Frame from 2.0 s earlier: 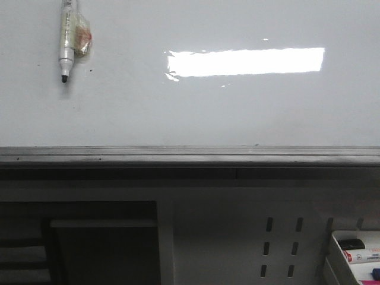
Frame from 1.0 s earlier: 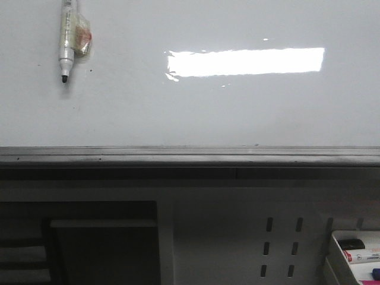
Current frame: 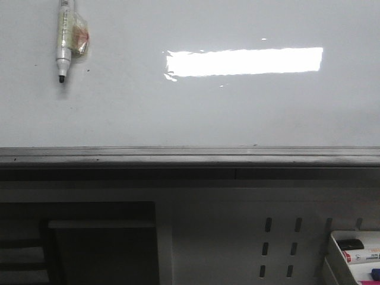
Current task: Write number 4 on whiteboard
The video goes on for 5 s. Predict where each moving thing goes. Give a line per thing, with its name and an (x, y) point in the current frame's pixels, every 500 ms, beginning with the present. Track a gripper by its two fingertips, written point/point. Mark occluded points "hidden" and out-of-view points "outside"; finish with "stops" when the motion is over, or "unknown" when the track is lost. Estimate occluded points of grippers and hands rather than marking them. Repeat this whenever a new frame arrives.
white marker with taped red magnet: (72, 36) (72, 36) (74, 36) (81, 36) (96, 43) (184, 72) (226, 63) (225, 61) (214, 61) (204, 39) hidden
left gripper: outside outside (57, 21)/(29, 38) (97, 31)/(81, 44) (105, 45)/(97, 48) (185, 96)/(177, 92) (227, 82)/(219, 77) (239, 70)/(228, 64) (243, 59)/(228, 50) (182, 2)/(167, 0) outside
right gripper: outside outside outside outside outside (339, 12)/(343, 32) (282, 6)/(276, 37) (259, 4)/(259, 33) (245, 4)/(254, 25) (236, 0)/(246, 11) outside

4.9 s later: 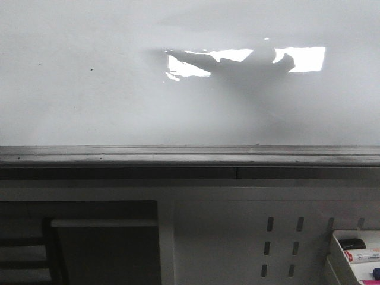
white marker with taped red magnet: hidden (210, 6) (212, 6) (214, 6) (204, 21) (184, 46) (156, 36) (153, 40) (153, 45) (83, 20) (60, 26)
left gripper: outside outside outside outside outside outside (110, 16)/(82, 14) (152, 61)/(141, 56) (147, 68)/(138, 62) (96, 19)/(84, 19) (80, 3)/(69, 34)
right gripper: outside outside outside outside (216, 1)/(229, 8) (207, 13)/(220, 24) (192, 0)/(202, 9) (190, 0)/(199, 10) (194, 0)/(201, 10) outside outside

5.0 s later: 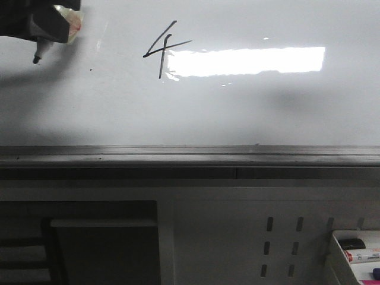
white marker with taped red magnet: (58, 26) (87, 31) (83, 34) stops
left gripper: (78, 3)/(67, 34) (113, 12)/(93, 39) (109, 6)/(105, 33) outside outside outside outside outside outside outside outside

